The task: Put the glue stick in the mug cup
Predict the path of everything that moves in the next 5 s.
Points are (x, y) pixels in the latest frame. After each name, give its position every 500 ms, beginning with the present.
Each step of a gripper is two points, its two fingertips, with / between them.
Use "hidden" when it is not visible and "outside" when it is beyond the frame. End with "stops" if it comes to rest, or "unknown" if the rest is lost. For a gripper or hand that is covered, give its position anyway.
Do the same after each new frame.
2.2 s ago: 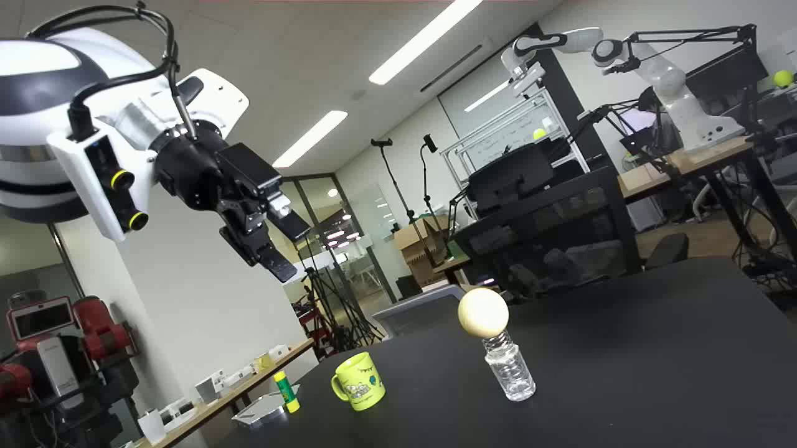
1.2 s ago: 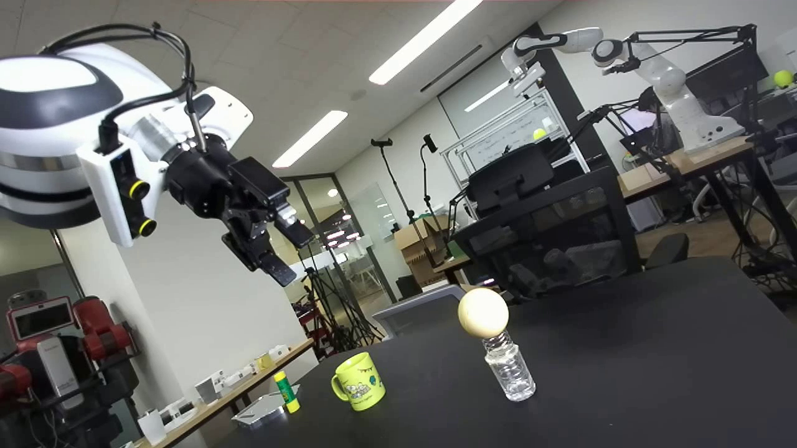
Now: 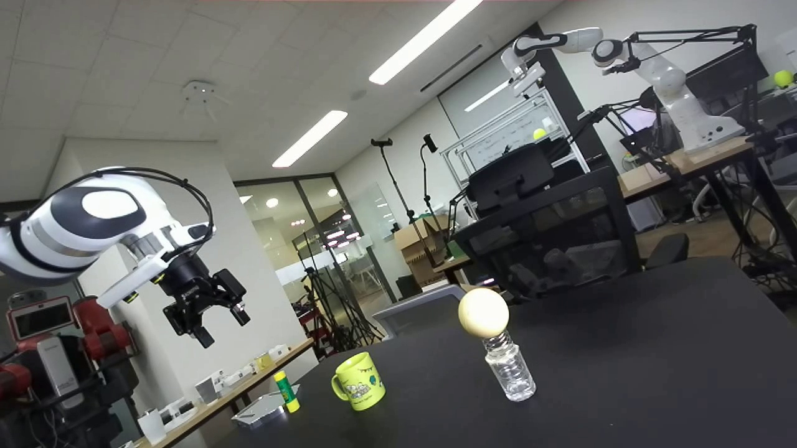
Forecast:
gripper: (245, 322)/(212, 343) (247, 322)/(214, 343) (281, 317)/(249, 336) (285, 324)/(255, 342) (273, 336)/(243, 354) (275, 336)/(245, 354) (285, 339)/(255, 357) (283, 346)/(255, 365) (284, 356)/(257, 376) (293, 364)/(266, 383) (290, 378)/(270, 391)

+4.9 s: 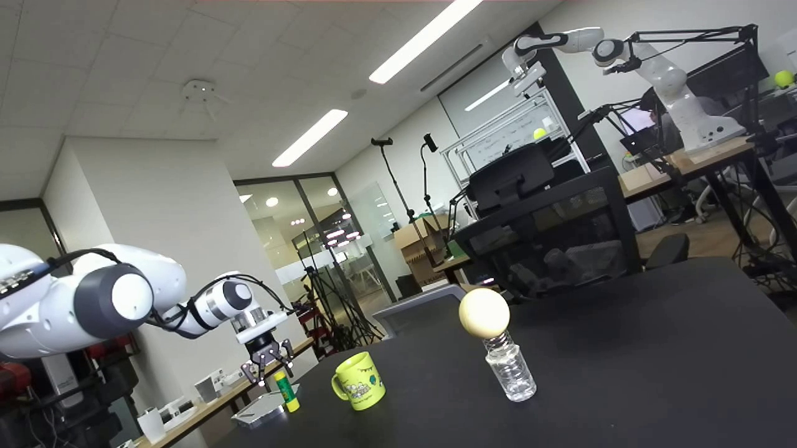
green and yellow glue stick: (286, 392) (286, 392) (286, 392) (286, 392) (286, 391) (286, 390) (285, 389) (293, 372) (310, 337) (326, 304) (343, 305)
gripper: (291, 377)/(270, 391) (283, 373)/(277, 377) (283, 355)/(277, 359) (287, 353)/(266, 366) (291, 363)/(263, 381) (294, 372)/(268, 390) (290, 381)/(277, 390) (286, 370)/(277, 377) (293, 330)/(284, 337) (329, 296)/(321, 302) (345, 297)/(335, 304)

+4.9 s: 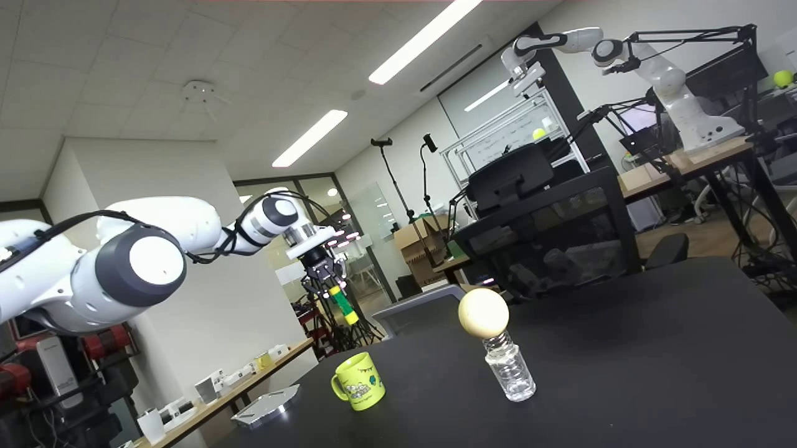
green and yellow glue stick: (344, 305) (335, 306) (334, 307) (335, 305) (330, 300) (330, 301) (331, 303) (327, 305) (325, 309) (335, 319) (344, 331)
gripper: (345, 297)/(336, 303) (336, 298)/(327, 304) (335, 299)/(326, 305) (337, 297)/(327, 303) (331, 292)/(322, 298) (332, 294)/(323, 300) (332, 295)/(323, 301) (329, 298)/(319, 304) (326, 300)/(314, 305) (337, 309)/(325, 315) (348, 322)/(336, 328)

